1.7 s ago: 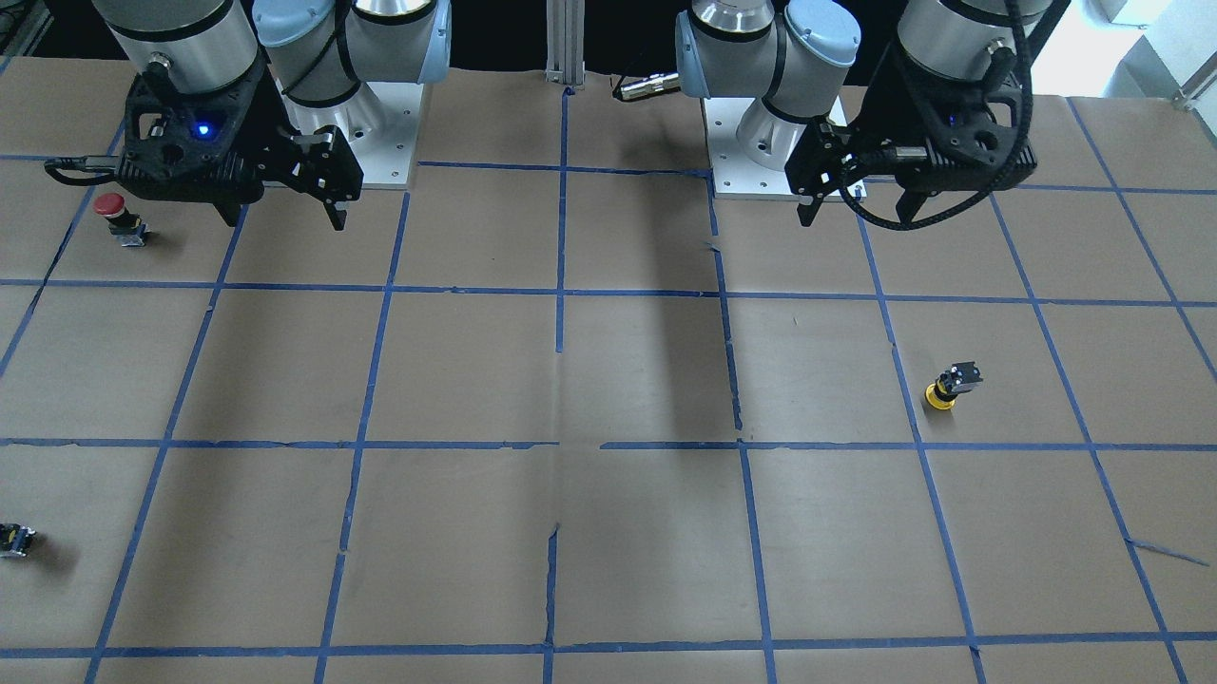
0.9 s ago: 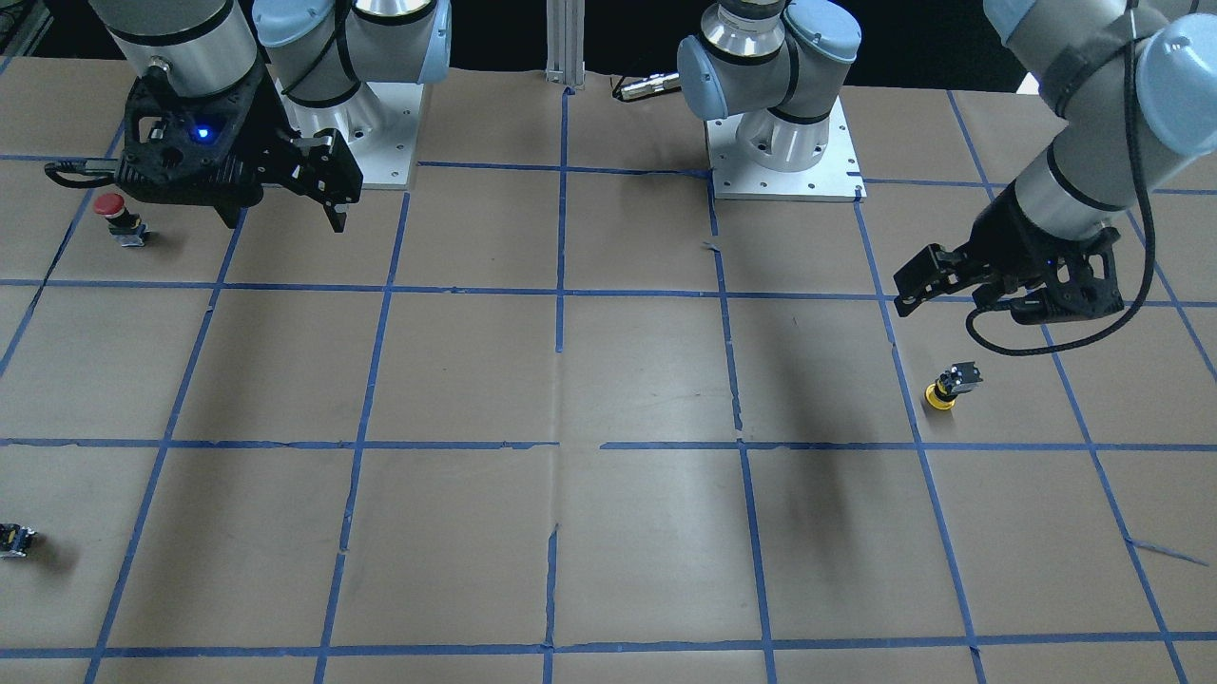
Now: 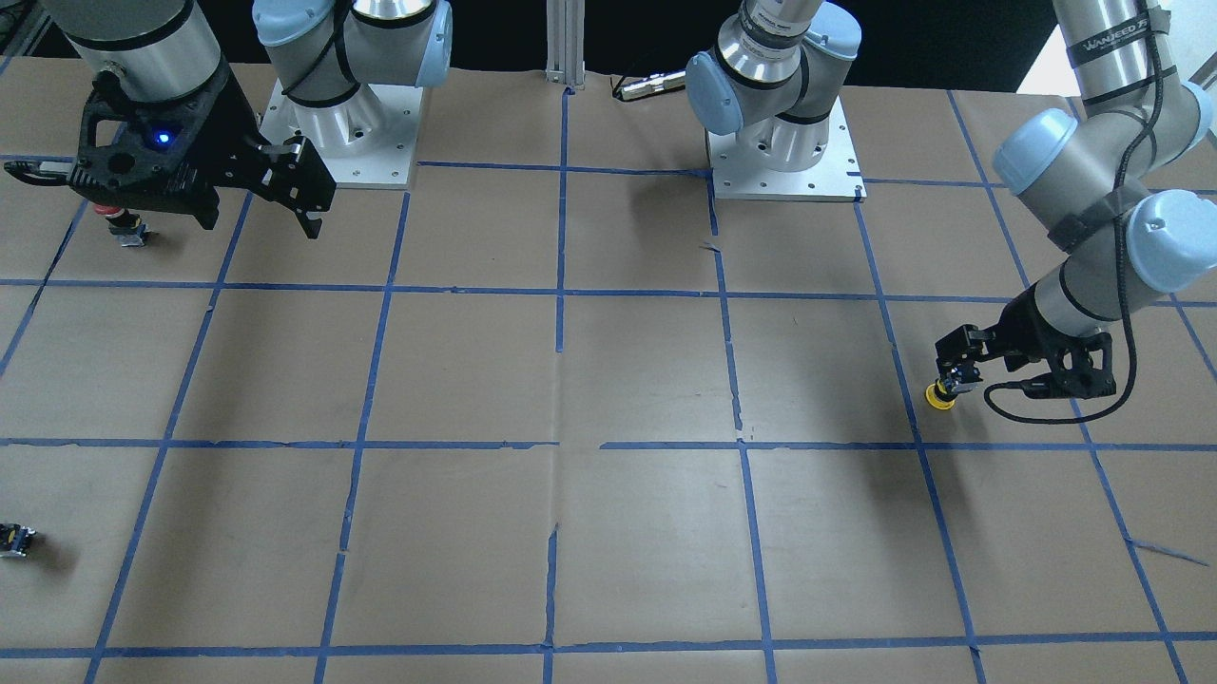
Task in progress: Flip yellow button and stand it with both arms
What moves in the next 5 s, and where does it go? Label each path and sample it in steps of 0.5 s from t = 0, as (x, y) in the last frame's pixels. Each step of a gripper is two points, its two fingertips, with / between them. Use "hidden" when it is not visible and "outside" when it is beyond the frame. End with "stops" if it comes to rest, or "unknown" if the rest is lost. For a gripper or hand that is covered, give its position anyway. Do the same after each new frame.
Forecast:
yellow push button: (953, 386) (953, 386) (953, 386) (931, 382) (858, 372) (746, 357) (662, 310) (583, 258) (526, 221) stops
robot's left gripper: (1004, 362)/(942, 365) (996, 376)/(937, 376) (980, 378)/(943, 377) (970, 376)/(943, 375) (890, 373)/(864, 365) (772, 356)/(750, 340) (660, 299)/(643, 272) (578, 237)/(566, 204) (553, 231)/(541, 197) stops
robot's right gripper: (312, 232)/(218, 223) (327, 242)/(245, 218) (376, 252)/(321, 213) (402, 258)/(361, 211) (433, 266)/(402, 214) (451, 273)/(431, 212) (446, 295)/(437, 226) (475, 294)/(465, 226) (487, 284)/(475, 216) (490, 273)/(479, 204) (495, 256)/(482, 188)

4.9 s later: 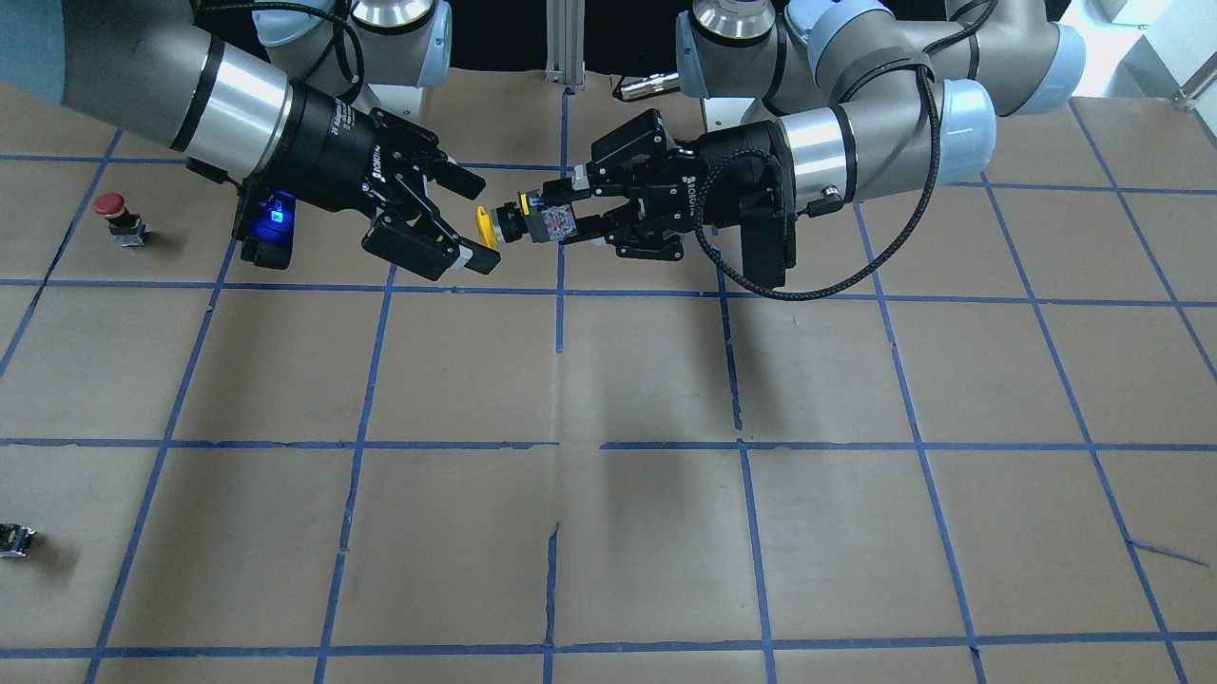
yellow push button: (525, 222) (525, 222) (525, 222) (523, 220) (520, 214) (475, 229) (414, 253) (353, 276) (237, 286) (153, 301) (84, 318)
robot's left gripper: (554, 231)/(541, 197) (554, 233)/(541, 200) (553, 232)/(540, 199) (549, 224)/(536, 191) (547, 222)/(534, 189) (556, 232)/(535, 179) (582, 245)/(546, 173) (643, 259)/(584, 206) (773, 237)/(694, 225) (840, 207)/(752, 204) (854, 184)/(764, 179)
robot's right gripper: (493, 261)/(481, 192) (502, 250)/(490, 184) (505, 249)/(494, 190) (508, 244)/(499, 199) (506, 238)/(501, 208) (506, 238)/(500, 208) (473, 255)/(468, 226) (335, 296)/(320, 280) (213, 296)/(180, 302) (85, 302)/(45, 320) (37, 323)/outside

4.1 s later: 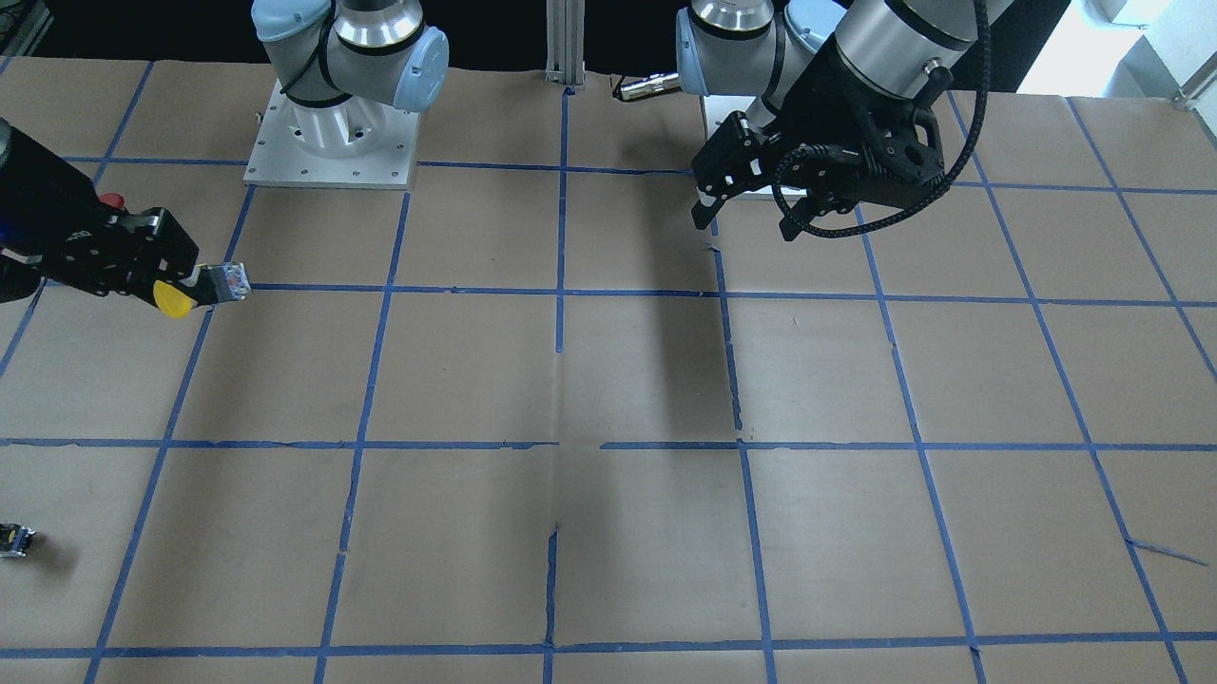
yellow push button: (202, 289) (133, 306) (64, 323) (9, 339) (29, 341) (50, 344) (67, 346) (73, 349) (76, 350) (82, 352) (91, 355)
robot's left gripper: (803, 229)/(721, 223) (846, 200)/(758, 198) (856, 181)/(766, 176) stops
robot's right gripper: (176, 294)/(141, 304) (62, 310)/(22, 329) (30, 323)/outside (15, 331)/outside (53, 348)/(26, 373) (73, 333)/(50, 358) (84, 338)/(63, 363) (86, 339)/(66, 364) (86, 338)/(65, 364) (89, 337)/(66, 365) (88, 321)/(44, 373)

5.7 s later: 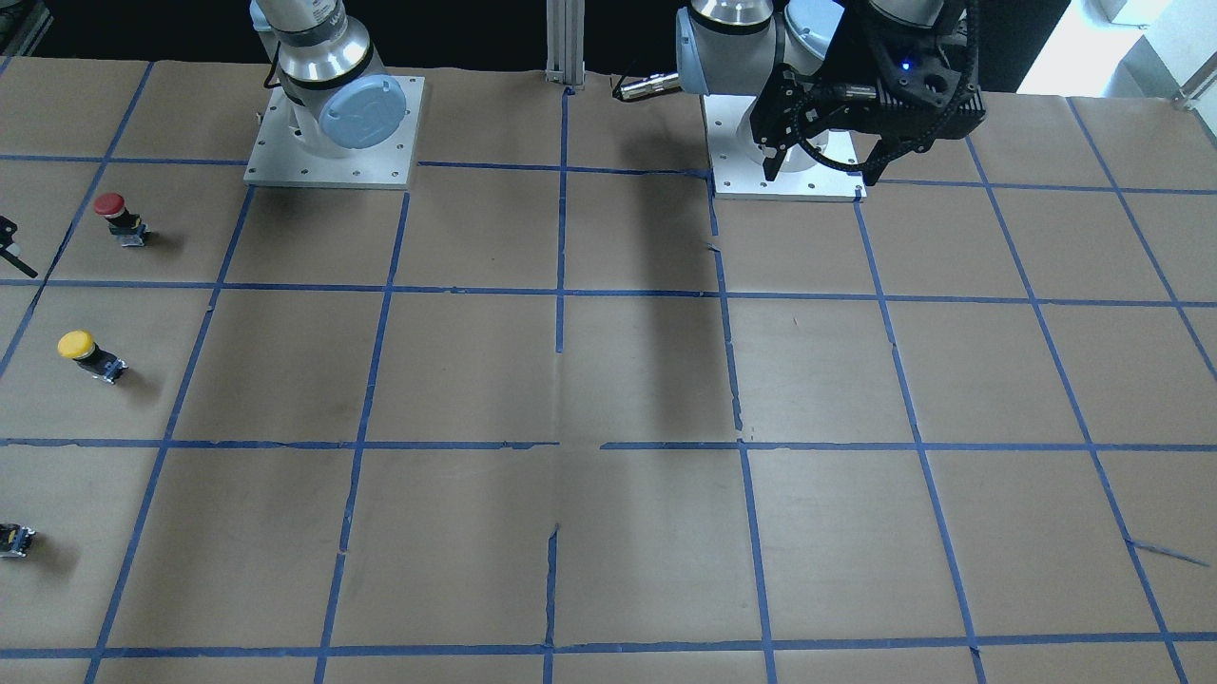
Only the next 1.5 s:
robot's right gripper: (35, 281)/outside (82, 272)/outside (193, 292)/(98, 316) (318, 259)/(229, 250)

